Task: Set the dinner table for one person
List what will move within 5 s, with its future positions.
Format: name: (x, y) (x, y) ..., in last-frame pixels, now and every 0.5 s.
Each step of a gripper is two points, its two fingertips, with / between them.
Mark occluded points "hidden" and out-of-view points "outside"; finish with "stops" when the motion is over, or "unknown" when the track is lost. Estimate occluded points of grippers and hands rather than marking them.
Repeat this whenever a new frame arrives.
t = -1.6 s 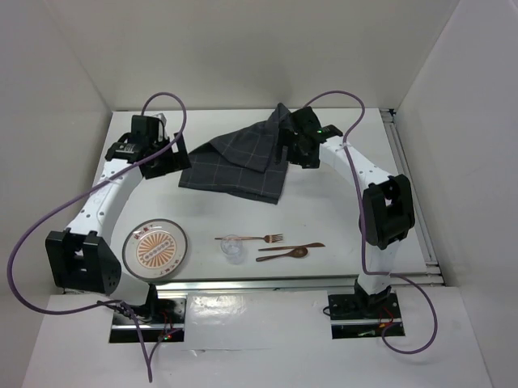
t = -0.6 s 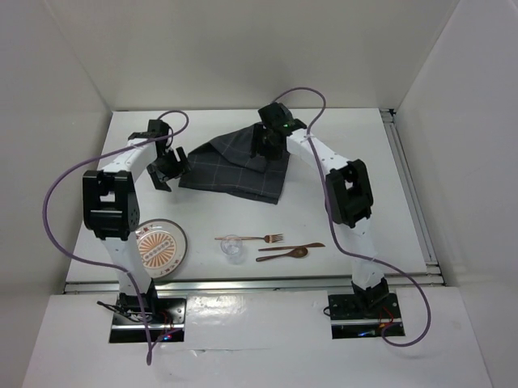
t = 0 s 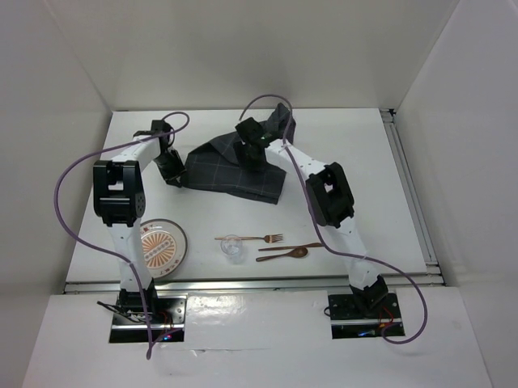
dark checked placemat: (241, 160) (239, 160) (238, 159) (235, 149) (237, 137) (242, 127) (243, 109) (246, 146) (253, 171) (253, 173) (254, 175)
robot's left gripper: (181, 186)/(187, 183) (186, 184)/(186, 184) (180, 166)/(180, 166) (167, 131)/(167, 131) (139, 99)/(139, 99) (163, 96)/(163, 96) (165, 77)/(165, 77) (157, 173)/(179, 162) (177, 162)/(177, 162) (200, 188)/(200, 188) (202, 199)/(202, 199)
robot's right gripper: (246, 170)/(261, 166) (259, 167)/(259, 167) (263, 147)/(263, 147) (275, 102)/(275, 102) (316, 81)/(316, 81) (314, 85)/(314, 85) (319, 77)/(319, 77) (307, 173)/(331, 175) (309, 167)/(309, 167) (304, 187)/(304, 187) (308, 202)/(308, 202)

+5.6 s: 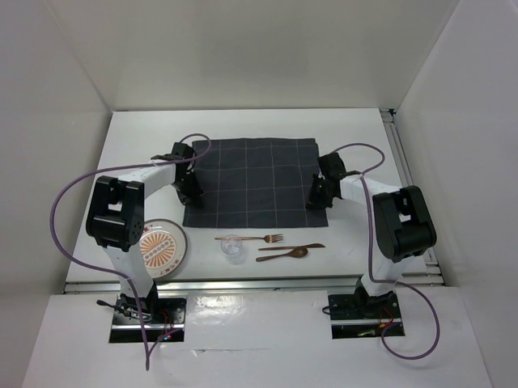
clear drinking glass: (232, 248) (232, 248) (232, 248) (232, 250) (261, 193) (290, 149) (296, 149) (302, 149) stops
robot's left gripper: (201, 206)/(201, 206) (186, 196)/(197, 192) (169, 169)/(184, 164) (167, 173)/(181, 168) (165, 170)/(179, 165) (166, 171)/(179, 165) (163, 173)/(178, 167) (163, 175)/(178, 170) (153, 156)/(169, 150) stops
robot's right gripper: (308, 207)/(308, 207) (286, 183)/(304, 185) (229, 240)/(249, 230) (237, 243)/(238, 243) (255, 192)/(256, 192) (298, 143)/(299, 144) (305, 150)/(305, 150) (300, 145)/(318, 149) (281, 140)/(306, 143) (197, 228)/(218, 228) (173, 250)/(187, 251)

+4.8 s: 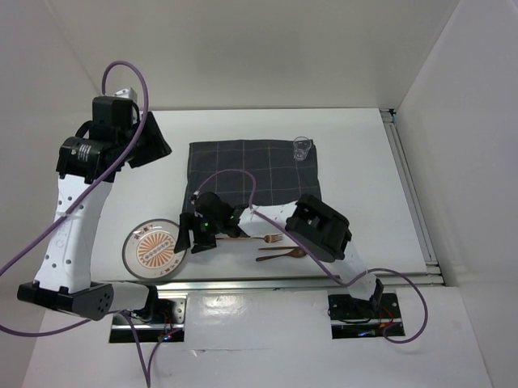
plate with orange sunburst pattern: (155, 250) (153, 246) (173, 205) (242, 169) (254, 178) stops
robot's left gripper: (153, 155)/(170, 148) (153, 155)/(170, 148) (148, 143)/(166, 136) (160, 158)/(176, 153) (166, 161)/(182, 156) (181, 176)/(197, 174) (229, 214)/(245, 225) (238, 228)/(249, 241) (243, 234)/(251, 247) (248, 239)/(249, 241) (251, 239)/(252, 242)
robot's right gripper: (175, 250)/(192, 251) (179, 248)/(179, 248) (205, 200)/(206, 201) (262, 176)/(263, 177) (273, 185)/(274, 186) (269, 186)/(288, 199) (317, 163)/(339, 178) (345, 172)/(367, 187) stops

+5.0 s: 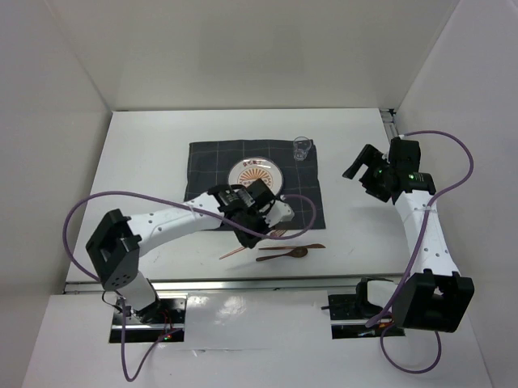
copper fork: (253, 244) (217, 170) (212, 178) stops
brown wooden spoon: (283, 255) (283, 255) (283, 255) (283, 255) (283, 255) (284, 255) (291, 257) (293, 201) (298, 188) (293, 190) (292, 191)
robot's left gripper: (251, 243)/(252, 245) (216, 171)/(218, 171) (210, 179)/(213, 178) (200, 180)/(222, 179) (195, 170)/(220, 169) (195, 175)/(220, 176) stops
robot's right gripper: (345, 174)/(367, 190) (334, 188)/(356, 200) (300, 224)/(322, 232) (276, 255)/(290, 264) (272, 250)/(283, 260) (277, 252)/(285, 260) (289, 257)/(290, 259) (292, 201)/(294, 202) (298, 186)/(300, 186) (291, 191)/(293, 191) (290, 188)/(299, 189)

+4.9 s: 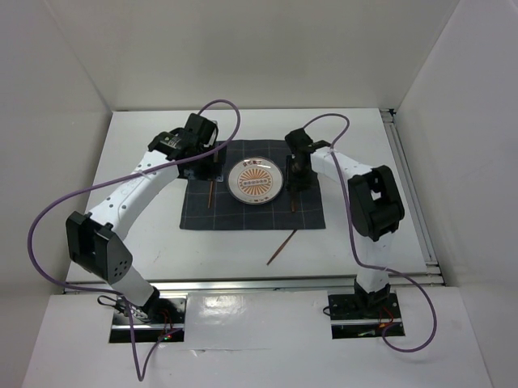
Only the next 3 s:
copper knife: (287, 241) (287, 241) (283, 240) (290, 235) (303, 219) (309, 197) (305, 190)
robot's right gripper: (289, 189)/(297, 190) (282, 225)/(301, 231) (275, 238)/(286, 242) (305, 257)/(305, 257) (309, 227)/(309, 227) (311, 193)/(311, 193) (304, 190)/(304, 190)

